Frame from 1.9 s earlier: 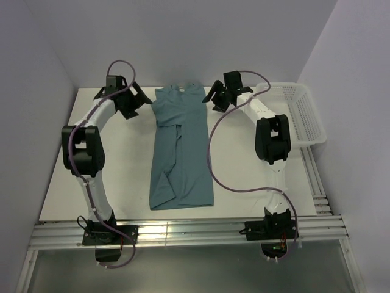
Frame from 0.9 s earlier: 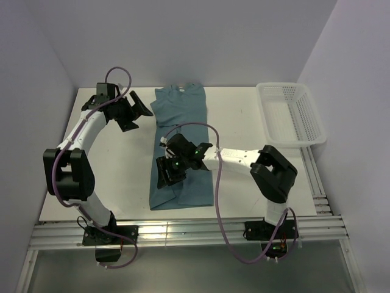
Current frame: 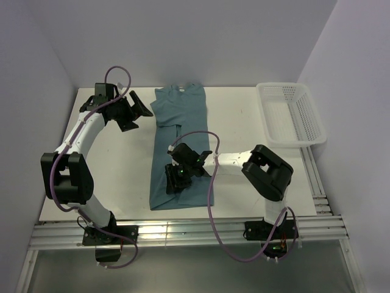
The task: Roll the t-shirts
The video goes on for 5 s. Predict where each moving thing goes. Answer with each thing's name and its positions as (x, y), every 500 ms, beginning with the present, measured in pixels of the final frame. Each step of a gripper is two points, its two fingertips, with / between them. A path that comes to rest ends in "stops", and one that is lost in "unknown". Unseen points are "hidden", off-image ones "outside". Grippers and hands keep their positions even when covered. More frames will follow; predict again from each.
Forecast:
robot's left gripper: (139, 126)/(152, 115) (139, 126)/(152, 115) (139, 126)/(152, 115) (139, 128)/(153, 117) (139, 145)/(153, 134) (145, 181)/(161, 169) (145, 203)/(160, 192) (147, 206)/(158, 199) (152, 211)/(158, 206) (159, 208)/(159, 208) (165, 191)/(165, 191)
robot's right gripper: (167, 192)/(174, 191) (172, 195)/(175, 194) (172, 195)/(172, 195) (176, 207)/(176, 207) (178, 207)/(184, 206) (205, 200)/(214, 201) (207, 202)/(215, 205) (208, 202)/(209, 202) (209, 202)/(209, 202) (212, 204)/(212, 204) (213, 191)/(213, 191)

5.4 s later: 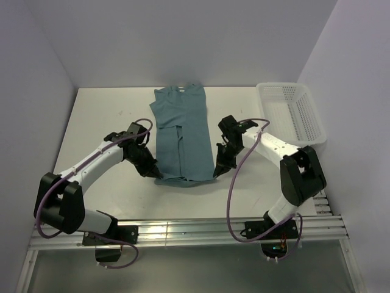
blue-grey t-shirt: (183, 137) (183, 135) (183, 134) (183, 133) (183, 133) (183, 133) (183, 133) (183, 135) (184, 146) (185, 146) (184, 142)
robot's left gripper: (162, 177)/(162, 177) (158, 169)/(158, 169) (159, 165)/(159, 165) (156, 160)/(164, 152) (151, 163)/(162, 153) (152, 183)/(163, 172) (158, 180)/(166, 172) (161, 179)/(161, 179) (162, 195)/(162, 195) (164, 188)/(164, 188) (161, 179)/(161, 179)
robot's right gripper: (215, 176)/(215, 176) (213, 165)/(213, 165) (211, 161)/(211, 161) (207, 153)/(214, 157) (209, 153)/(218, 157) (208, 169)/(218, 174) (209, 170)/(214, 173) (212, 173)/(212, 173) (218, 187)/(218, 187) (218, 180)/(218, 180) (217, 170)/(217, 170)

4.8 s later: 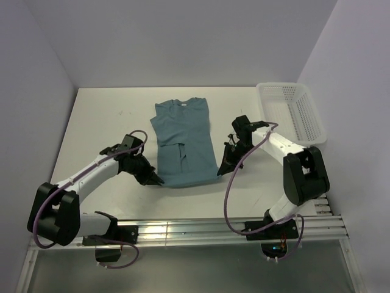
robot's left gripper: (162, 183)/(162, 183) (161, 167)/(161, 167) (162, 161)/(162, 161) (158, 157)/(167, 144) (174, 143)/(178, 136) (177, 160)/(179, 157) (171, 151)/(173, 148) (182, 168)/(184, 164) (180, 170)/(183, 167) (165, 173)/(173, 166) (166, 190)/(176, 180)
robot's right gripper: (219, 175)/(219, 175) (215, 159)/(215, 159) (212, 151)/(212, 151) (208, 139)/(216, 145) (202, 140)/(202, 140) (190, 151)/(190, 151) (198, 146)/(198, 146) (195, 165)/(195, 165) (198, 167)/(198, 167) (211, 159)/(215, 163) (220, 155)/(229, 161)

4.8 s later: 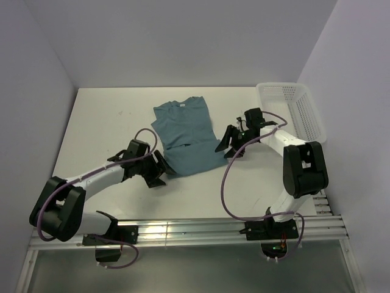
blue-grey t-shirt: (188, 137) (188, 137) (188, 137) (188, 137) (188, 137) (189, 142) (191, 151) (191, 150) (191, 147) (192, 145) (192, 143)
robot's left gripper: (165, 183)/(175, 173) (170, 187)/(178, 176) (172, 182)/(180, 171) (171, 180)/(177, 172) (171, 176)/(174, 171) (172, 176)/(172, 176) (169, 192)/(169, 192) (168, 182)/(168, 182) (166, 168)/(166, 168) (164, 158)/(164, 158) (157, 151)/(164, 138)
robot's right gripper: (216, 151)/(224, 156) (221, 160)/(229, 167) (223, 158)/(223, 159) (223, 158)/(223, 158) (223, 158)/(223, 158) (224, 163)/(224, 163) (228, 179)/(228, 179) (229, 165)/(229, 165) (226, 153)/(226, 153) (222, 147)/(222, 147) (219, 133)/(225, 141)

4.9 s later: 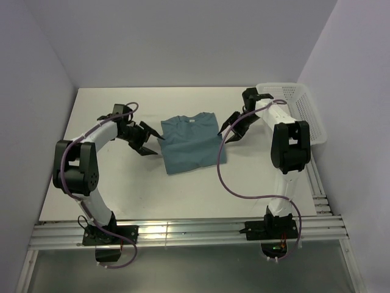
robot's left gripper: (158, 153)/(164, 140) (159, 136)/(163, 129) (184, 142)/(184, 142) (179, 139)/(179, 139) (176, 140)/(176, 139) (173, 157)/(173, 157) (159, 152)/(169, 146) (147, 163)/(161, 160) (144, 161)/(157, 160) (149, 159)/(160, 158) (152, 159)/(162, 159)
robot's right gripper: (219, 135)/(225, 142) (217, 127)/(218, 128) (208, 137)/(208, 137) (207, 135)/(207, 135) (205, 137)/(205, 138) (214, 157)/(214, 157) (217, 148)/(225, 152) (206, 160)/(216, 158) (212, 162)/(221, 159) (211, 163)/(212, 163) (211, 163)/(211, 163)

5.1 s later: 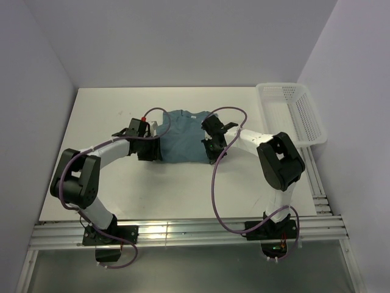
blue-grey t-shirt: (186, 137) (186, 137) (186, 137) (186, 137) (186, 137) (186, 137) (186, 137) (191, 140) (193, 147) (196, 153) (197, 153)
robot's left gripper: (153, 160)/(162, 160) (158, 160)/(158, 160) (155, 160)/(155, 160) (151, 159)/(159, 158) (141, 160)/(151, 154) (149, 159)/(157, 152) (156, 156)/(156, 156) (162, 161)/(162, 161) (163, 172)/(163, 172) (159, 181)/(167, 173) (167, 190)/(177, 181)
robot's right gripper: (211, 163)/(211, 163) (212, 163)/(212, 163) (215, 162)/(215, 162) (211, 167)/(221, 166) (207, 163)/(217, 167) (207, 159)/(214, 163) (213, 160)/(213, 160) (221, 161)/(221, 161) (225, 165)/(225, 165) (228, 169)/(228, 169) (228, 173)/(228, 173)

